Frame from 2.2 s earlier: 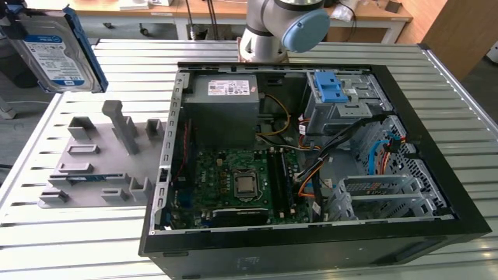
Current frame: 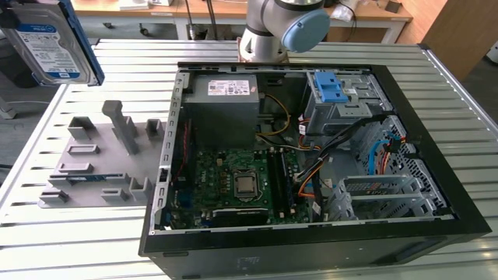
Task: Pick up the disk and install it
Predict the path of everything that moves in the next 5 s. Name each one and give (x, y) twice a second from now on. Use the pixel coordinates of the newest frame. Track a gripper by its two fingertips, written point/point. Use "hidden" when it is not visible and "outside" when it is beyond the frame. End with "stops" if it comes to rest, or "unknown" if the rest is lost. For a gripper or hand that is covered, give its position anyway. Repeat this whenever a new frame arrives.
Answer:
hard disk in blue caddy: (53, 42) (51, 39) (49, 37) (48, 35) (46, 32) (45, 30) (44, 28) (42, 25) stops
gripper: (21, 19)/(12, 28) (19, 16)/(10, 25) (17, 12)/(7, 21) (15, 9)/(5, 18) (13, 7)/(3, 16) (11, 4)/(1, 13) (9, 1)/outside outside outside outside outside

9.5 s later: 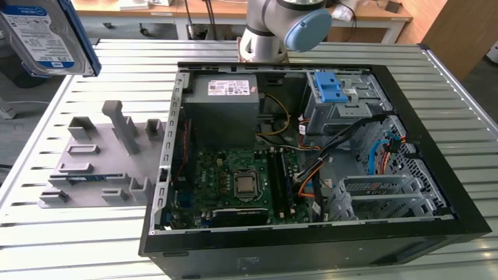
hard disk in blue caddy: (44, 28) (45, 30) (49, 32) (57, 33) (65, 35) (70, 38) (72, 42) (75, 45) (79, 48) (83, 50) (87, 53)
gripper: (8, 1)/outside (7, 3)/outside (11, 5)/(0, 14) (22, 6)/(12, 16) (31, 8)/(21, 17) (36, 10)/(26, 20) (38, 14)/(28, 24) (38, 18)/(27, 28) (40, 21)/(30, 32) (47, 24)/(37, 35) (54, 25)/(45, 37)

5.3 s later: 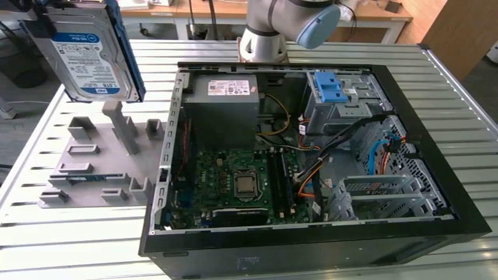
hard disk in blue caddy: (89, 54) (89, 54) (92, 54) (96, 54) (101, 54) (104, 54) (105, 54) (106, 54) stops
gripper: (55, 26)/(46, 37) (56, 26)/(46, 37) (57, 26)/(48, 37) (62, 26)/(53, 37) (69, 26)/(61, 37) (73, 26)/(64, 37) (74, 26)/(65, 37) (75, 26)/(66, 38) (76, 26)/(67, 38) stops

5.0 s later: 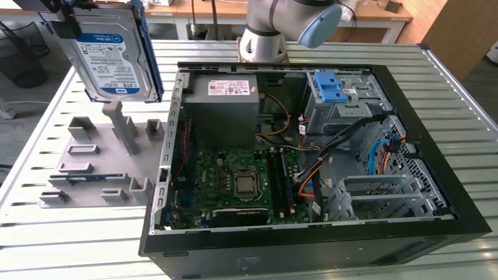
hard disk in blue caddy: (110, 54) (111, 54) (112, 54) (112, 54) (113, 54) (114, 54) (115, 54) (116, 54) (117, 54) stops
gripper: (79, 26)/(71, 38) (80, 26)/(72, 38) (81, 26)/(73, 38) (82, 26)/(74, 38) (83, 26)/(75, 38) (84, 26)/(76, 38) (85, 26)/(77, 38) (86, 26)/(78, 38) (87, 26)/(80, 38) stops

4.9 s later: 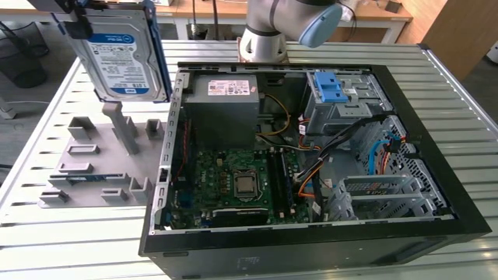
hard disk in blue caddy: (120, 54) (121, 54) (123, 54) (125, 54) (126, 54) (127, 54) (129, 54) (130, 54) stops
gripper: (90, 27)/(82, 38) (92, 27)/(84, 38) (94, 27)/(86, 38) (95, 27)/(88, 38) (97, 27)/(89, 38) (98, 27)/(91, 38) (100, 27)/(92, 38) (101, 27)/(94, 38) (102, 27)/(95, 38) stops

